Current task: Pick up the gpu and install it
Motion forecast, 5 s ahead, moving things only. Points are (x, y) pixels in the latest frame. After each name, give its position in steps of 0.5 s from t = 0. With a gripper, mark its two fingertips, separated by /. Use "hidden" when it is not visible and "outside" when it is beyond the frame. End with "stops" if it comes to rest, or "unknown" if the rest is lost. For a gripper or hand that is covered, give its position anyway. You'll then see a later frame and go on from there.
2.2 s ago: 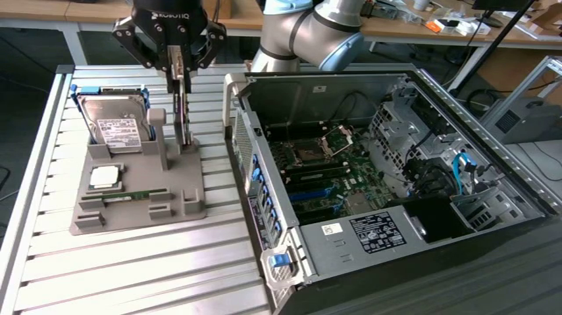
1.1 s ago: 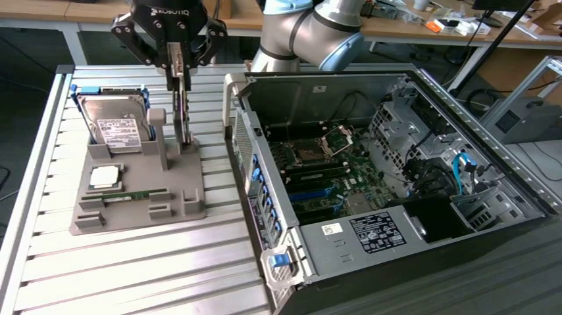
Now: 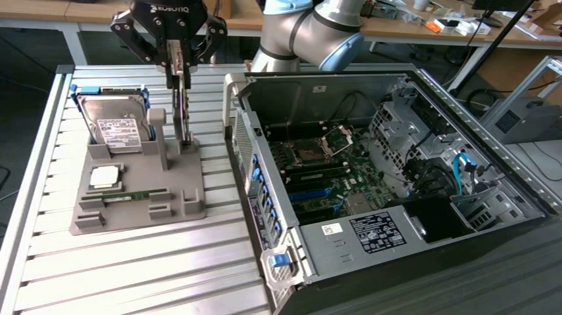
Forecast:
graphics card: (180, 94) (180, 92) (180, 91) (180, 90) (180, 89) (180, 88) (179, 86) (179, 85) stops

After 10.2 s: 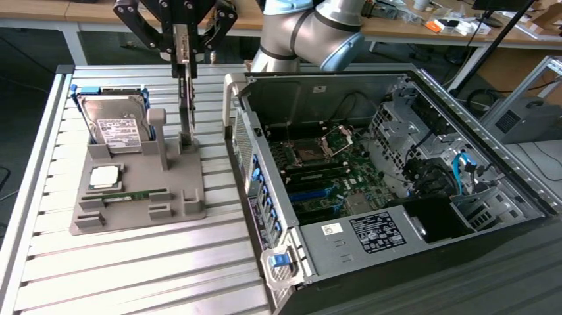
graphics card: (185, 81) (193, 81) (199, 81) (203, 81) (207, 81) (209, 81) (212, 81) (214, 81) (215, 81) stops
gripper: (191, 73)/(178, 73) (199, 73)/(186, 73) (206, 73)/(193, 72) (209, 73)/(196, 72) (211, 73)/(199, 72) (214, 72)/(201, 72) (216, 72)/(204, 72) (218, 72)/(206, 72) (219, 72)/(207, 72) stops

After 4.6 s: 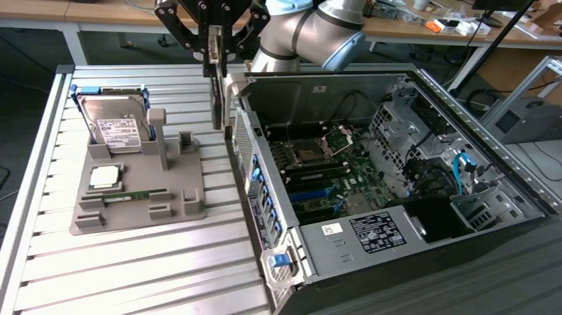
graphics card: (217, 81) (219, 81) (221, 81) (223, 81) (225, 81) (227, 81) (230, 81) (232, 81) (235, 80) stops
gripper: (221, 72)/(209, 72) (223, 72)/(211, 72) (225, 72)/(212, 72) (226, 72)/(214, 72) (228, 72)/(216, 72) (230, 72)/(217, 72) (231, 72)/(219, 72) (235, 72)/(223, 72) (237, 72)/(225, 72) (239, 72)/(227, 72) (241, 72)/(229, 72)

